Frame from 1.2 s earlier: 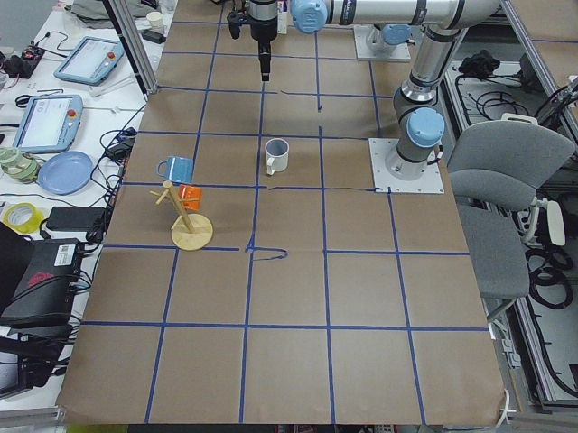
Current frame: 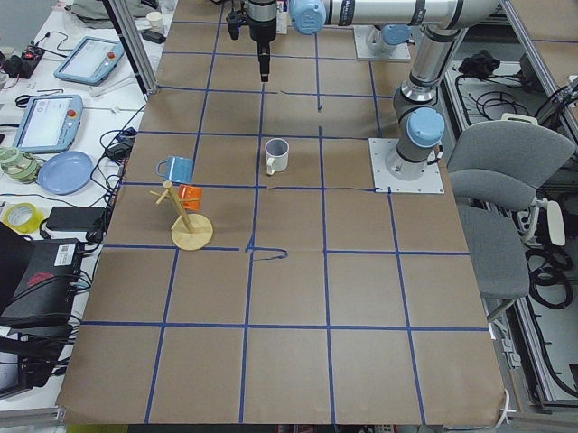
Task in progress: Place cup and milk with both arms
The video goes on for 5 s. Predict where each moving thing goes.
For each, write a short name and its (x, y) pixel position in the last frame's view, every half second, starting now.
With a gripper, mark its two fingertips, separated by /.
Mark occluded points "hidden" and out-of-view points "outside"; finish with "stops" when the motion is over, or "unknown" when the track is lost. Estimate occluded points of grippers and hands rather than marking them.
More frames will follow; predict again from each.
robot's left gripper: (265, 82)/(264, 64) (265, 82)/(264, 64) (265, 82)/(264, 64) (266, 82)/(264, 65) (264, 87)/(262, 69) (268, 120)/(261, 101) (281, 150)/(272, 132) (288, 161)/(279, 143) (288, 167)/(279, 149) (291, 170)/(282, 153) (288, 172)/(280, 158)

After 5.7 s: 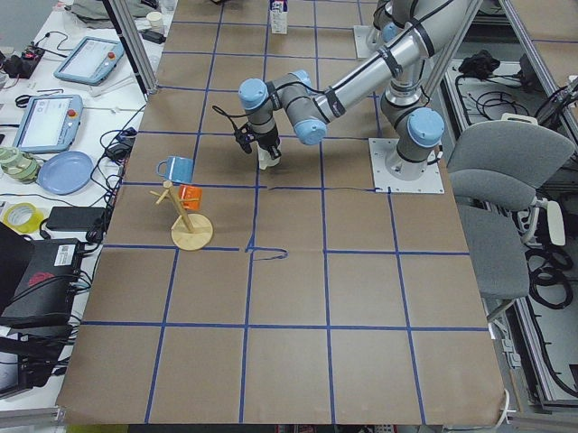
white mug: (268, 152) (246, 127) (228, 105) (226, 92) (226, 84) (230, 83) stops
robot's left gripper: (276, 159)/(276, 158) (252, 133)/(252, 132) (236, 111)/(236, 110) (234, 95)/(233, 95) (235, 86)/(234, 86) (239, 86)/(238, 85) (242, 84)/(241, 83) (246, 82)/(233, 74) (236, 79)/(222, 64) (229, 81)/(223, 62) (236, 89)/(233, 70)

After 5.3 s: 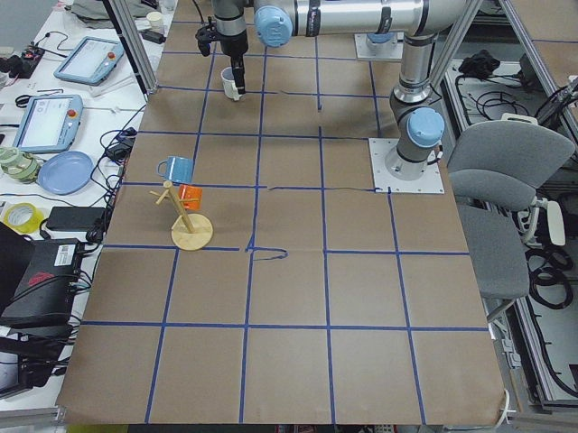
milk carton: hidden hidden hidden (259, 13) (238, 22) (229, 39) (231, 49) (237, 56) stops
robot's left gripper: (242, 94)/(240, 75) (252, 92)/(249, 73) (259, 89)/(257, 71) (259, 90)/(258, 72) (260, 92)/(259, 74) (261, 92)/(259, 74) (261, 93)/(260, 74) (261, 93)/(260, 75) (262, 95)/(261, 77) (257, 92)/(255, 74) (255, 86)/(253, 67)
robot's right gripper: outside outside outside outside (242, 9)/(241, 3) (235, 24)/(235, 19) (236, 35)/(237, 29) (241, 43)/(242, 37) (241, 46)/(244, 34) (243, 31)/(246, 17) (261, 8)/outside

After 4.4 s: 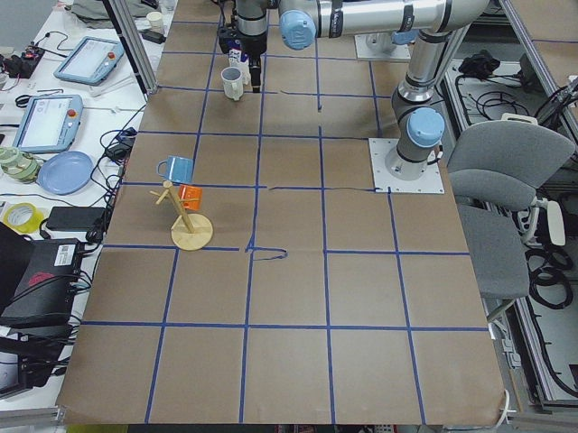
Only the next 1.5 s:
robot's right gripper: (242, 34)/(244, 21) (257, 11)/outside outside outside

